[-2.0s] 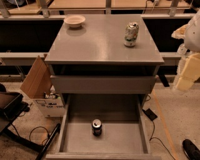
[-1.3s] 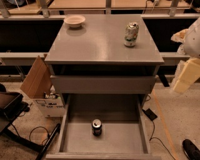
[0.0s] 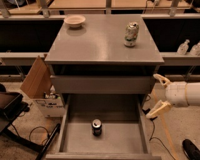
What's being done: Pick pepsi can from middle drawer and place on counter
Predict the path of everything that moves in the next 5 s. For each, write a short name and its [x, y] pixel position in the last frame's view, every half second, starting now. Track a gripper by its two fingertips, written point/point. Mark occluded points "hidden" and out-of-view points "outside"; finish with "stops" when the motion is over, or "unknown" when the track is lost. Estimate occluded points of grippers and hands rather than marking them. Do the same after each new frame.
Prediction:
blue pepsi can: [97, 128] [97, 128] [97, 128] [97, 128] [97, 128] [97, 128] [97, 128] [97, 128] [93, 127] [87, 127] [80, 128]
robot gripper: [154, 75]/[147, 116] [149, 79]/[142, 119] [137, 90]/[131, 126] [122, 104]/[117, 138] [114, 109]/[110, 141] [109, 110]/[105, 140] [104, 112]/[101, 141] [97, 118]/[95, 136] [91, 120]/[89, 134] [87, 119]/[83, 134] [79, 119]/[75, 136]

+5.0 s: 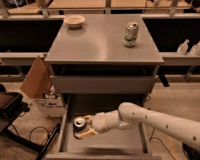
blue pepsi can: [80, 128] [64, 112] [52, 88] [42, 59] [40, 44] [54, 43] [59, 43] [63, 38] [69, 32] [70, 34] [71, 38]
robot gripper: [79, 119]/[75, 136] [62, 104]/[58, 121] [50, 80]/[45, 97] [41, 53]/[35, 67] [38, 40]/[32, 52] [53, 39]/[46, 49] [58, 38]/[51, 48] [63, 33]/[56, 42] [68, 28]/[62, 36] [69, 29]/[62, 38] [70, 33]/[64, 42]

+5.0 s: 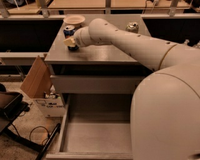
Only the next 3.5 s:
robot gripper: [70, 33]/[64, 42] [70, 34]/[64, 43] [70, 31]/[62, 46] [70, 28]/[58, 50] [69, 26]/[57, 52] [68, 21]/[53, 46] [69, 17]/[53, 43] [83, 17]/[66, 49]

